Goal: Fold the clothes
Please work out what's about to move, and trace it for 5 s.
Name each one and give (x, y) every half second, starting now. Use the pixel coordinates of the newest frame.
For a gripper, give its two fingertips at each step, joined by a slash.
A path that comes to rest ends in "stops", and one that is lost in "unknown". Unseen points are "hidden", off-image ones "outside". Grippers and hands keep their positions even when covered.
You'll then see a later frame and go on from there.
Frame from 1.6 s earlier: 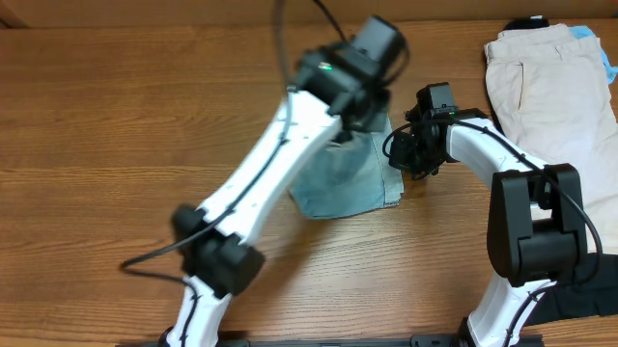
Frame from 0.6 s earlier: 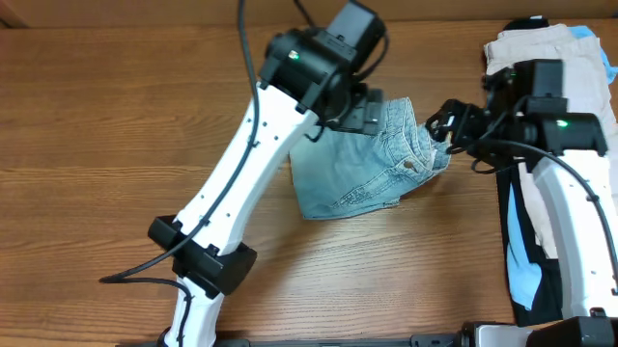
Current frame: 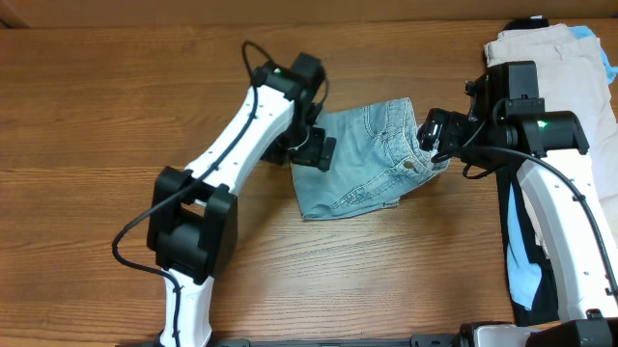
light blue denim shorts: (362, 159) (351, 154) (305, 139) (194, 103) (191, 99) (191, 100) (172, 98) (127, 95) (113, 95) stops
robot's left gripper: (284, 163)/(326, 169) (298, 165)/(317, 165) (249, 136)/(250, 136) (139, 140)/(139, 139) (157, 152)/(169, 141) (192, 81)/(233, 87) (179, 98)/(218, 102) (116, 103)/(156, 99) (70, 60)/(122, 52) stops
robot's right gripper: (419, 135)/(465, 149) (421, 129)/(467, 143) (422, 126)/(467, 141) (418, 128)/(462, 144) (417, 130)/(461, 146) (416, 131)/(460, 147) (416, 131)/(460, 147) (424, 129)/(470, 143) (454, 84)/(510, 98) (487, 129)/(551, 142) (464, 150)/(524, 151)

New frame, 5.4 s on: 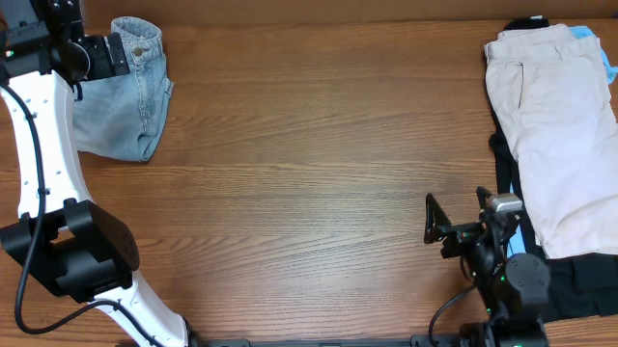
robot's left gripper: (71, 64)/(123, 55) (71, 64)/(123, 55) (71, 64)/(123, 55) (119, 52)/(185, 58) (153, 161)/(215, 174) (175, 197)/(228, 207) (182, 200)/(233, 211) stops

